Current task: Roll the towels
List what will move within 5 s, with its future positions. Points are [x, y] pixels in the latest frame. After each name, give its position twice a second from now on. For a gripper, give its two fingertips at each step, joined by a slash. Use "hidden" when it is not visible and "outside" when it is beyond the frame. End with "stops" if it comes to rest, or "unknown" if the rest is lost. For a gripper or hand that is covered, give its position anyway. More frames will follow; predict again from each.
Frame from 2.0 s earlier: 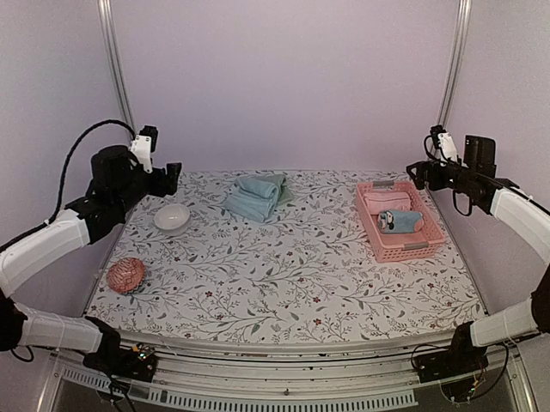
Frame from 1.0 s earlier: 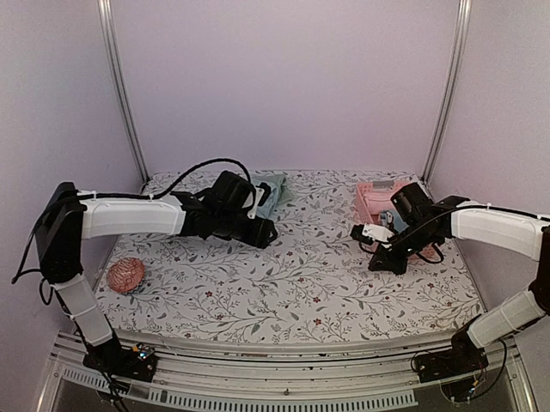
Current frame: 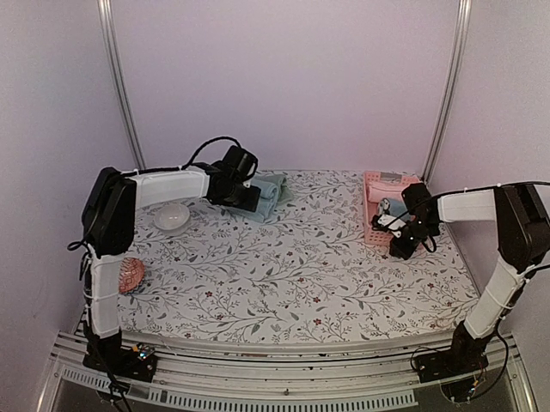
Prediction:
light blue towel: [254, 197] [254, 197] [254, 197] [256, 195] [259, 148] [263, 294] [261, 300] [260, 299] [260, 299] [271, 188] [275, 222]
robot's left gripper: [241, 200]/[256, 203] [254, 207]/[266, 210] [261, 209]/[267, 211] [265, 195]/[265, 195] [239, 56]/[239, 56] [244, 229]/[244, 229] [213, 244]/[213, 244] [206, 243]/[206, 243] [201, 248]/[201, 248] [187, 150]/[187, 150] [184, 203]/[184, 203]
robot's right gripper: [391, 253]/[392, 251] [373, 253]/[376, 248] [368, 261]/[370, 256] [367, 262]/[370, 257] [366, 260]/[369, 255] [366, 231]/[369, 226] [341, 287]/[340, 279] [322, 321]/[321, 315] [323, 325]/[322, 324] [348, 180]/[348, 179] [372, 210]/[373, 208]

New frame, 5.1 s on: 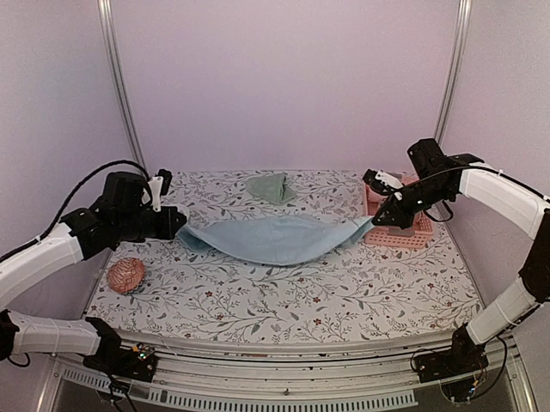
light blue towel: [275, 239] [267, 226] [264, 220] [270, 255] [276, 299] [277, 304] [277, 304] [277, 304] [277, 304] [278, 303] [281, 299]
pink plastic basket: [396, 209] [396, 209] [396, 209] [396, 209] [395, 209] [394, 207] [393, 205] [393, 196] stops
rolled pink towel: [390, 192] [390, 192] [390, 192] [390, 192] [391, 191] [393, 190] [392, 188] [388, 180] stops
rolled blue patterned towel: [400, 211] [400, 211] [400, 211] [400, 210] [400, 210] [400, 209] [399, 206] [398, 197] stops
robot's left gripper: [184, 218]/[184, 218] [170, 182]/[170, 182] [155, 167]/[155, 167] [128, 175]/[128, 175] [187, 231]/[195, 231] [182, 226]/[194, 226] [196, 248]/[202, 248] [194, 257]/[201, 257] [196, 273]/[196, 273] [193, 288]/[193, 288] [186, 292]/[186, 292]
robot's right gripper: [374, 221]/[375, 220] [375, 180]/[376, 178] [392, 171]/[393, 169] [410, 203]/[410, 202] [370, 241]/[375, 234] [385, 237]/[391, 230] [411, 241]/[414, 239] [402, 233]/[407, 228] [375, 257]/[378, 252] [360, 273]/[362, 270] [378, 267]/[381, 264]

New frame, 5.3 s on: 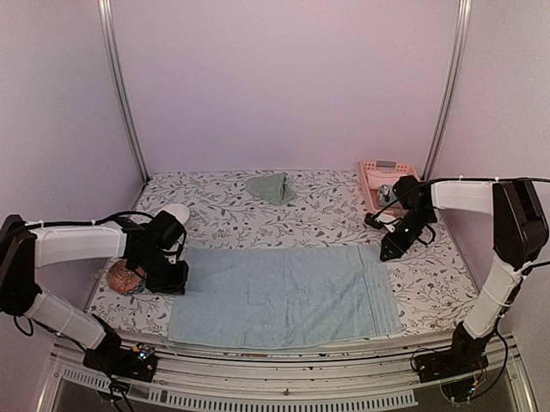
light blue towel: [284, 297] [284, 297] [284, 291] [284, 287] [284, 285] [284, 285] [286, 285] [291, 286] stops
robot's left gripper: [184, 293]/[184, 293] [200, 266]/[200, 266] [200, 261]/[200, 261] [201, 255]/[201, 255] [199, 240]/[199, 240] [195, 257]/[195, 257] [193, 254]/[193, 254] [188, 243]/[196, 243] stops
robot's right gripper: [382, 259]/[387, 255] [378, 241]/[382, 237] [375, 247]/[379, 243] [373, 239]/[377, 234] [386, 256]/[389, 250] [393, 308]/[394, 303] [408, 309]/[409, 305] [391, 267]/[393, 262] [382, 242]/[386, 239] [379, 238]/[385, 235] [376, 234]/[380, 232]

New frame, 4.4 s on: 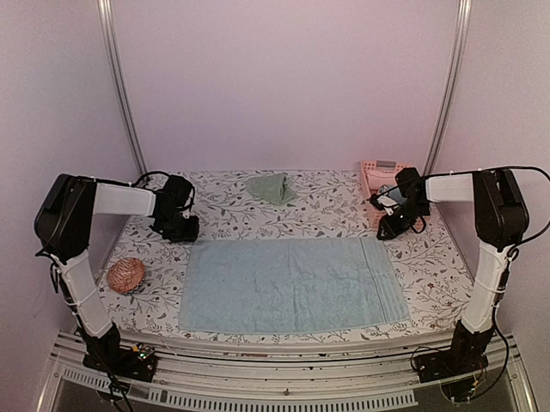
light blue towel: [291, 286] [291, 285] [291, 285] [291, 286] [291, 286] [291, 286] [291, 286] [289, 274] [289, 273] [290, 276] [289, 279]
robot's left gripper: [188, 239]/[195, 238] [189, 240]/[194, 240] [188, 240]/[191, 240] [188, 238]/[194, 238] [193, 242]/[200, 242] [194, 241]/[200, 241] [198, 239]/[198, 239] [192, 217]/[192, 217] [188, 220]/[188, 220] [181, 235]/[181, 235] [174, 243]/[175, 243]
robot's right gripper: [379, 237]/[385, 233] [377, 234]/[381, 232] [379, 235]/[380, 235] [380, 236]/[381, 236] [380, 236]/[381, 236] [380, 236]/[381, 236] [380, 236]/[380, 236] [382, 219]/[383, 219] [389, 223]/[390, 222] [395, 226]/[395, 226] [400, 240]/[400, 239]

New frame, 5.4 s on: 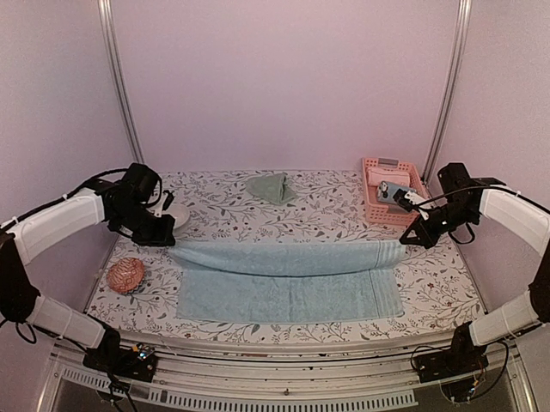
light blue towel: [289, 282] [289, 287] [290, 296] [289, 297] [289, 297] [289, 297] [291, 294] [302, 281] [302, 281] [308, 281] [322, 281]
robot's left gripper: [172, 243]/[172, 243] [173, 247]/[173, 247] [174, 276]/[174, 276] [179, 291]/[179, 291] [169, 288]/[176, 287] [183, 270]/[186, 270] [189, 275]/[189, 275] [205, 265]/[206, 265] [208, 274]/[209, 274] [213, 278]/[213, 278] [220, 263]/[230, 264]
robot's right gripper: [402, 240]/[403, 240] [404, 244]/[405, 244] [405, 275]/[405, 274] [401, 287]/[402, 286] [411, 296]/[412, 286] [393, 270]/[396, 265] [384, 277]/[387, 274] [394, 250]/[398, 246] [399, 270]/[402, 267] [412, 283]/[414, 281] [423, 247]/[428, 243]

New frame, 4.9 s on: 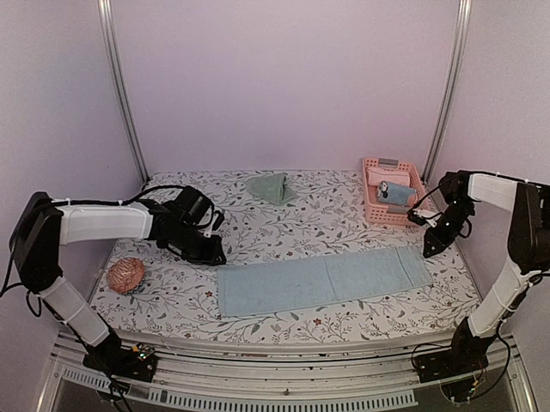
light blue towel: [322, 281] [322, 281] [322, 281] [326, 280] [342, 278] [346, 276] [348, 275] [340, 276] [331, 276] [320, 278] [315, 280]
robot's left gripper: [220, 262]/[226, 263] [222, 262]/[235, 263] [225, 269]/[237, 270] [225, 272]/[237, 273] [223, 277]/[235, 277] [224, 277]/[236, 278] [233, 279]/[245, 281] [240, 277]/[252, 279] [244, 280]/[255, 280] [247, 281]/[257, 281] [252, 283]/[260, 282]
robot's right gripper: [425, 256]/[429, 253] [419, 255]/[426, 252] [419, 266]/[426, 263] [422, 267]/[425, 265] [444, 263]/[444, 262] [444, 251]/[445, 250] [418, 255]/[418, 255] [387, 260]/[388, 260] [346, 262]/[346, 262] [307, 273]/[308, 273] [282, 279]/[283, 279]

